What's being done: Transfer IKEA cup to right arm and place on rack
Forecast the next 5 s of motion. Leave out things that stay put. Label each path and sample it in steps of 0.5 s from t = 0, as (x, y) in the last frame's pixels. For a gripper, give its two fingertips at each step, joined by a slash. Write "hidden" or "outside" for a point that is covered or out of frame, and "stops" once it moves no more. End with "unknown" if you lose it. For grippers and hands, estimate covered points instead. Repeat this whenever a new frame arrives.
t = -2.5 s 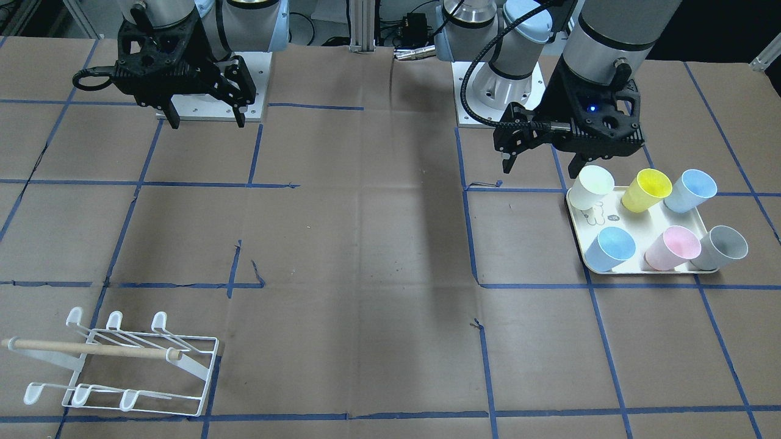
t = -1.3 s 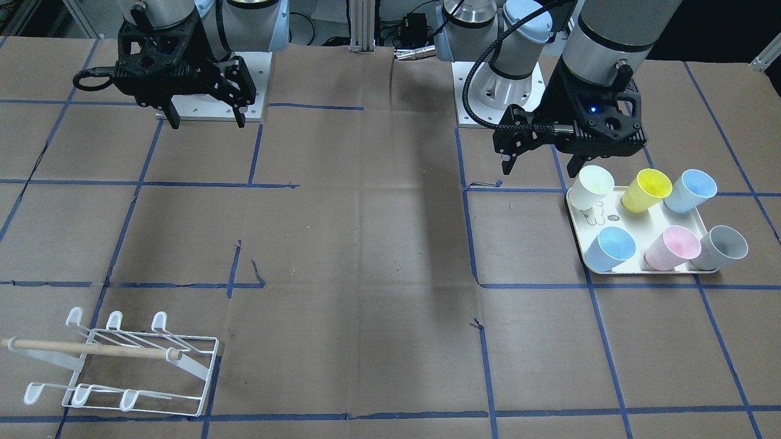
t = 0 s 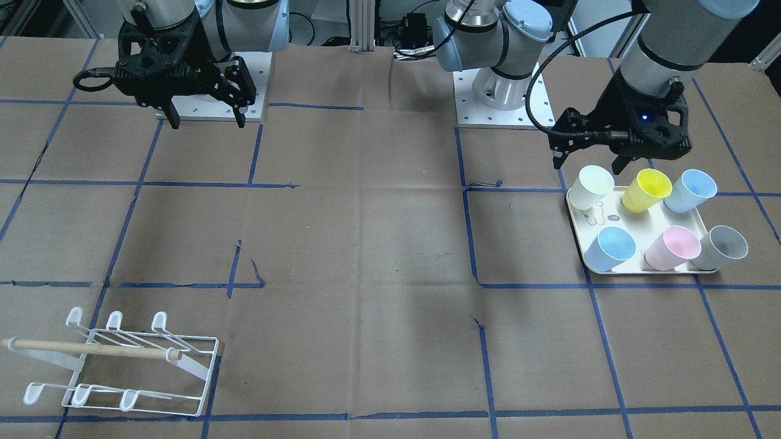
light blue cup: (609, 249) (609, 249) (609, 249) (609, 249) (609, 249) (609, 249) (609, 249) (625, 246) (652, 241) (658, 247) (648, 260)
robot's left gripper: (633, 173)/(581, 167) (661, 184)/(611, 178) (647, 218)/(602, 215) (623, 227)/(581, 225) (615, 236)/(574, 235) (614, 239)/(574, 238) (611, 243)/(582, 243) (603, 243)/(602, 243) (628, 237)/(627, 237) (671, 218)/(670, 218) (649, 227)/(648, 227)

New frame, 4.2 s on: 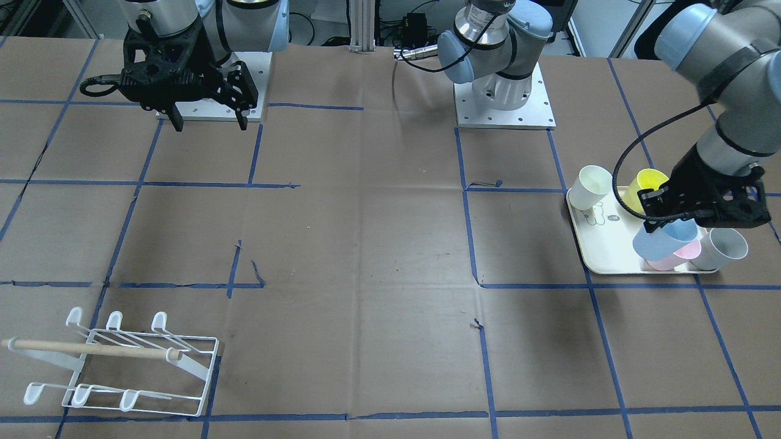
light blue cup: (664, 239) (654, 253) (644, 266) (615, 289) (563, 288) (508, 282) (452, 275) (418, 259) (390, 245) stops
robot's left gripper: (649, 228)/(648, 228) (668, 216)/(666, 216) (635, 239)/(633, 239) (600, 263)/(598, 262) (541, 266)/(540, 265) (461, 262)/(460, 261) (424, 234)/(423, 233) (406, 224)/(405, 223) (385, 218)/(384, 217) stops
robot's right gripper: (243, 127)/(185, 128) (243, 127)/(185, 128) (243, 127)/(185, 128) (243, 131)/(185, 133) (255, 181)/(197, 182) (291, 229)/(248, 227) (302, 229)/(284, 230) (303, 225)/(296, 226) (327, 225)/(318, 229) (346, 229)/(342, 231) (367, 247)/(364, 245)

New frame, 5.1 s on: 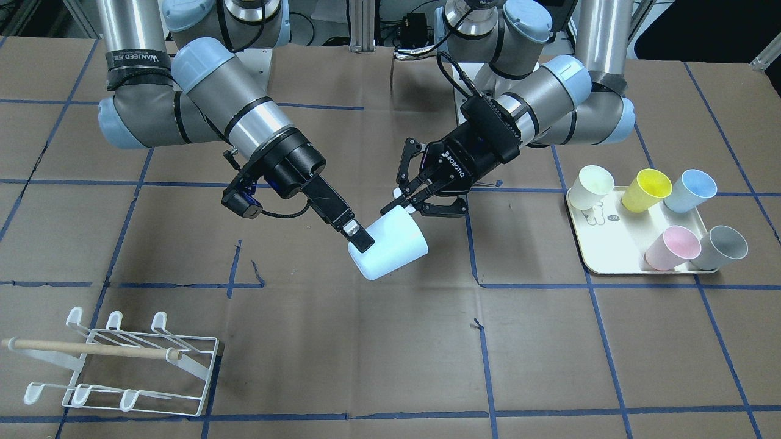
light blue cup: (388, 244) (388, 244) (388, 244) (388, 244) (388, 243) (388, 242) (371, 253) (334, 276) (286, 305) (174, 359) (98, 399)
robot's left gripper: (384, 217)/(383, 216) (384, 217)/(383, 216) (384, 217)/(383, 216) (384, 216)/(383, 215) (385, 215)/(383, 212) (398, 228)/(374, 197) (422, 227)/(381, 174) (477, 222)/(434, 168) (529, 253)/(478, 212) (556, 273)/(501, 258) (556, 211)/(499, 210)
robot's right gripper: (368, 248)/(364, 246) (371, 251)/(366, 248) (381, 252)/(375, 249) (385, 255)/(379, 252) (386, 257)/(380, 254) (387, 258)/(381, 255) (385, 260)/(380, 258) (355, 287)/(349, 287) (279, 318)/(260, 329) (181, 362)/(138, 373) (116, 408)/(53, 418)

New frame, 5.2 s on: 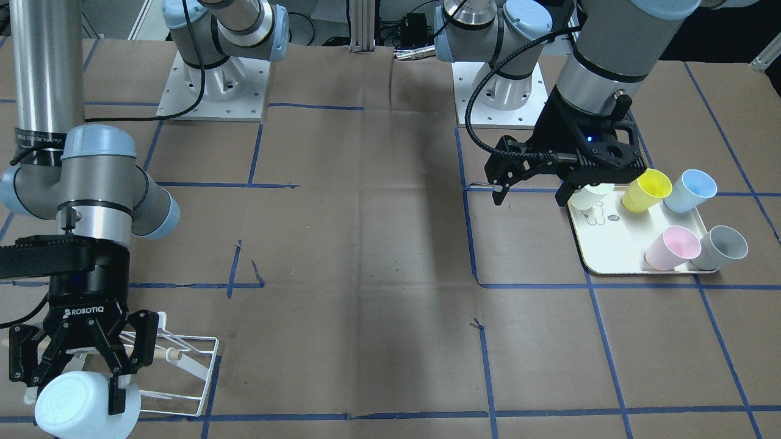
light blue cup: (87, 407) (92, 418) (103, 417) (119, 410) (136, 404) stops
robot's left gripper: (554, 178)/(498, 178) (549, 148)/(494, 148) (558, 136)/(505, 134) (607, 123)/(559, 123) (627, 119)/(581, 118) (631, 135)/(587, 133) (607, 161)/(566, 159) (601, 179)/(562, 177) (594, 177)/(557, 176) (592, 180)/(560, 179) (578, 181)/(576, 181)
robot's right gripper: (109, 421)/(45, 429) (117, 430)/(58, 436) (125, 427)/(70, 432) (132, 421)/(79, 425) (137, 418)/(82, 422) (143, 412)/(71, 417) (129, 395)/(47, 403) (226, 337)/(153, 365) (325, 291)/(263, 330) (330, 278)/(295, 313) (318, 279)/(306, 307)

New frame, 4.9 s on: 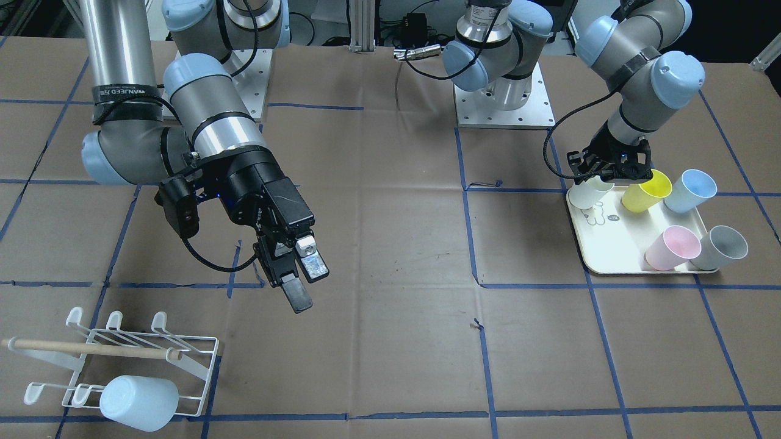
white cup: (591, 189) (617, 188) (642, 188) (668, 195) (669, 227) (645, 283) (604, 305) (557, 315) (485, 279) (444, 262) (426, 260)
robot's left gripper: (578, 181)/(575, 181) (591, 180)/(590, 180) (633, 173)/(631, 173) (668, 169)/(667, 169) (657, 199)/(655, 199) (634, 253)/(633, 252) (607, 299)/(605, 297) (546, 283)/(544, 282) (477, 241)/(476, 239) (432, 237)/(431, 235) (420, 233)/(419, 232)
robot's right gripper: (319, 279)/(305, 307) (313, 283)/(309, 306) (320, 286)/(320, 302) (337, 284)/(334, 298) (346, 282)/(341, 295) (350, 279)/(345, 292) (362, 281)/(354, 290) (369, 283)/(359, 284) (361, 274)/(355, 276) (357, 276)/(353, 277) (361, 274)/(359, 275)

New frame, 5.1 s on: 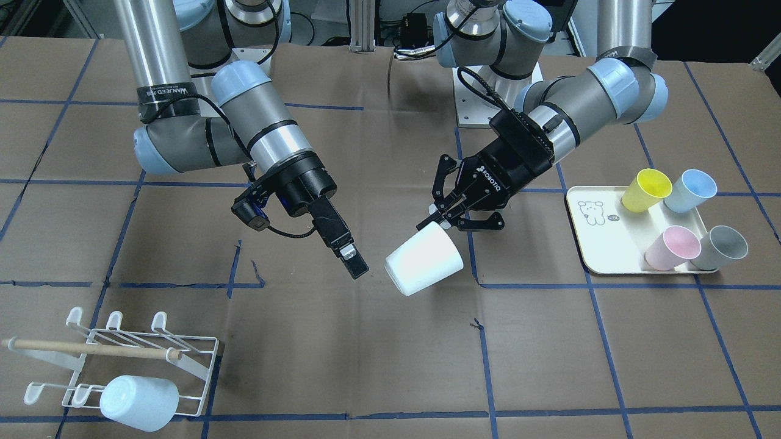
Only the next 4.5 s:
robot's left gripper: (417, 232)/(416, 231) (412, 230)/(411, 229) (412, 231)/(411, 229) (412, 231)/(411, 229) (412, 231)/(411, 229) (412, 231)/(411, 229) (412, 230)/(411, 229) (415, 232)/(412, 229) (433, 247)/(405, 212) (494, 249)/(448, 201)
robot's right gripper: (362, 274)/(361, 275) (377, 270)/(374, 272) (387, 266)/(384, 268) (395, 264)/(392, 265) (405, 269)/(401, 269) (408, 271)/(404, 270) (413, 272)/(409, 271) (417, 269)/(412, 269) (417, 268)/(412, 268) (412, 274)/(407, 274)

